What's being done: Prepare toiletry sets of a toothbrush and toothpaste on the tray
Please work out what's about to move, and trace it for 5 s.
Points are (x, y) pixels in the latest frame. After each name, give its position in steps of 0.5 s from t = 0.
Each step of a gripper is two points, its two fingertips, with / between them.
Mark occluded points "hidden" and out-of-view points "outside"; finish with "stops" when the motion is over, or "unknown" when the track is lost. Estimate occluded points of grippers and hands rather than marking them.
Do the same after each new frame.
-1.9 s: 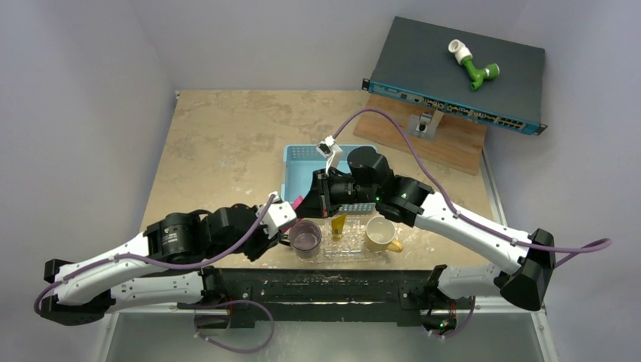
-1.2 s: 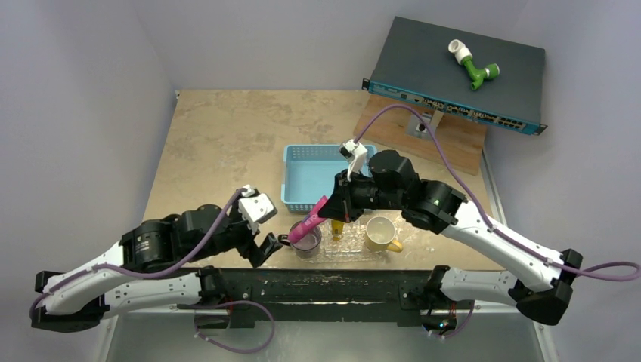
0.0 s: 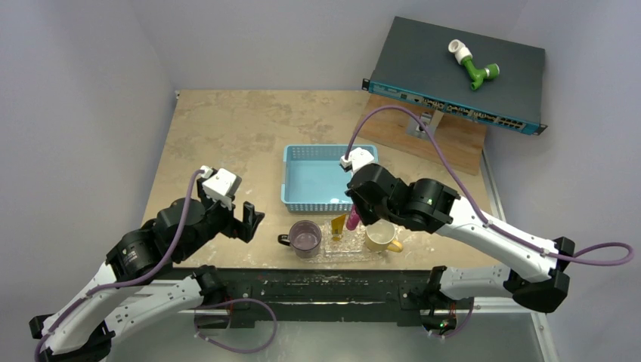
pink toothpaste tube: (355, 215) (352, 219) (350, 223) (348, 225) stops
robot's right gripper: (358, 208)/(358, 207) (354, 210)/(354, 210) (353, 214)/(353, 213) (350, 219)/(351, 219) (348, 221)/(348, 221) (346, 222)/(354, 218) (346, 210)/(361, 204) (344, 183)/(359, 178) (342, 174)/(356, 171) (342, 178)/(355, 175) (344, 184)/(356, 181)

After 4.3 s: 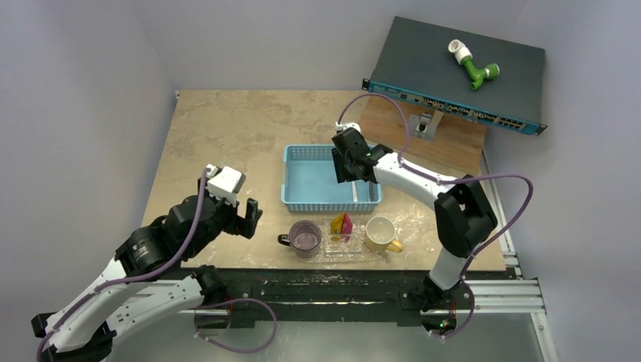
white toothbrush: (353, 181) (353, 181) (351, 181) (348, 178) (348, 170) (347, 163) (337, 165) (326, 194) (321, 236) (312, 262) (308, 264)
robot's left gripper: (231, 196)/(261, 210) (231, 196)/(261, 210) (231, 196)/(261, 210) (231, 196)/(261, 210) (231, 196)/(260, 210) (230, 196)/(259, 210) (233, 197)/(261, 212) (253, 206)/(276, 227) (278, 222)/(290, 249) (286, 232)/(292, 258) (288, 240)/(290, 259)
robot's right gripper: (342, 176)/(355, 173) (343, 182)/(356, 180) (346, 184)/(352, 183) (349, 183)/(349, 183) (348, 178)/(348, 178) (347, 160)/(348, 160) (337, 163)/(337, 162) (326, 191)/(326, 191) (319, 245)/(319, 245) (310, 262)/(310, 262) (307, 264)/(307, 263)

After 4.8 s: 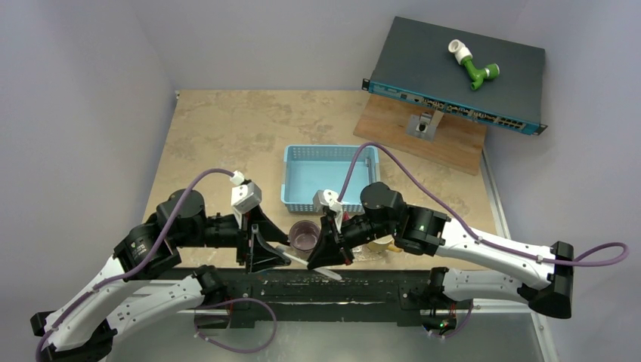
white toothbrush: (309, 264) (308, 263) (306, 261) (305, 258) (310, 253) (319, 249) hidden hidden hidden hidden hidden
robot's left gripper: (288, 239)/(291, 259) (288, 244)/(290, 256) (289, 247)/(289, 248) (289, 240)/(290, 242) (302, 244)/(303, 246) (314, 241)/(316, 243) (321, 238)/(323, 240) (324, 241)/(326, 243) (326, 244)/(327, 245) (330, 243)/(332, 245) (331, 244)/(333, 246)
robot's right gripper: (307, 264)/(307, 264) (306, 262)/(306, 262) (306, 261)/(306, 261) (312, 254)/(315, 237) (327, 225)/(338, 213) (335, 216)/(348, 206) (341, 215)/(355, 206) stops

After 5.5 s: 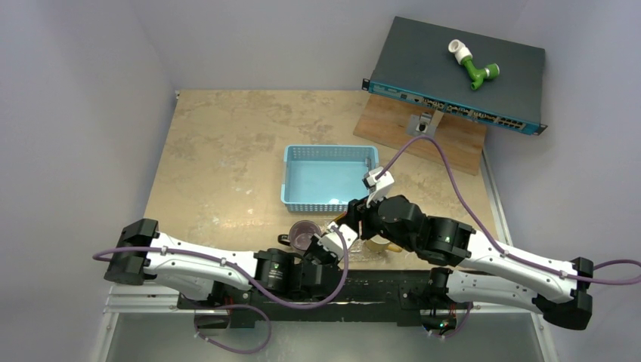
robot's left gripper: (332, 245)/(333, 247) (330, 244)/(335, 248) (326, 241)/(335, 249) (317, 227)/(337, 244) (279, 210)/(306, 231) (254, 212)/(282, 233) (248, 216)/(276, 236) stops
robot's right gripper: (338, 220)/(353, 212) (338, 220)/(354, 212) (337, 216)/(355, 208) (343, 193)/(362, 187) (346, 187)/(363, 183) (353, 192)/(368, 188) (361, 191)/(376, 188) (362, 186)/(376, 183) (360, 187)/(374, 184) (362, 185)/(363, 184) (361, 185)/(361, 185)

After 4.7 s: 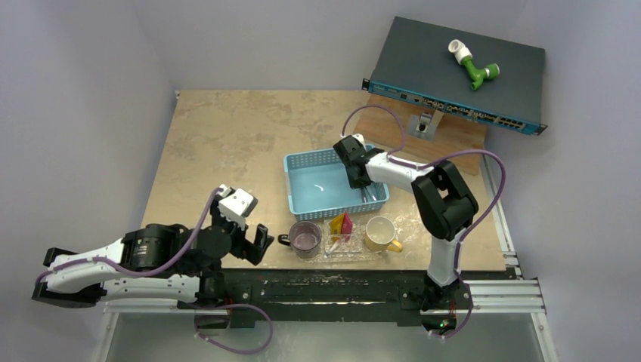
grey toothbrush: (361, 180) (360, 179) (358, 167) (353, 160) (336, 169) (313, 187) (303, 193) (303, 190) (303, 190) (303, 193) (304, 206)
robot's left gripper: (244, 217)/(273, 237) (245, 217)/(274, 237) (247, 217)/(275, 237) (259, 217)/(287, 238) (279, 218)/(302, 239) (293, 220)/(311, 239) (301, 219)/(309, 234) (306, 223)/(310, 234) (307, 224)/(308, 228) (306, 227)/(307, 228) (300, 242)/(301, 244)
robot's right gripper: (362, 184)/(362, 184) (361, 183)/(361, 183) (359, 171)/(360, 171) (353, 156)/(353, 156) (336, 172)/(336, 172) (310, 192)/(310, 192) (300, 198)/(300, 198) (300, 190)/(300, 190) (300, 193)/(300, 193) (303, 201)/(305, 194) (309, 208)/(315, 194)

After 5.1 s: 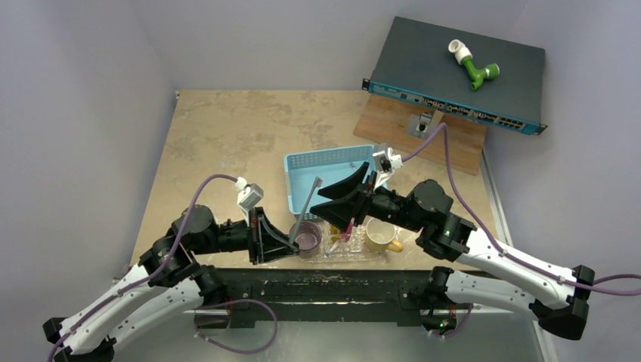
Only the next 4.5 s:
grey toothbrush: (304, 211) (302, 224) (300, 237) (298, 249) (299, 250) (299, 251) (311, 245) (339, 227) (354, 229) (361, 235)
robot's left gripper: (298, 247)/(299, 249) (288, 264)/(288, 266) (283, 276)/(283, 279) (282, 279)/(281, 282) (282, 278)/(282, 281) (283, 266)/(283, 280) (276, 245)/(283, 269) (270, 238)/(282, 261) stops
robot's right gripper: (311, 207)/(317, 192) (319, 228)/(321, 208) (319, 238)/(318, 217) (316, 237)/(314, 222) (313, 231)/(313, 230) (313, 232)/(313, 232) (326, 225)/(326, 225) (357, 205)/(357, 205) (368, 214)/(368, 214) (364, 223)/(364, 223)

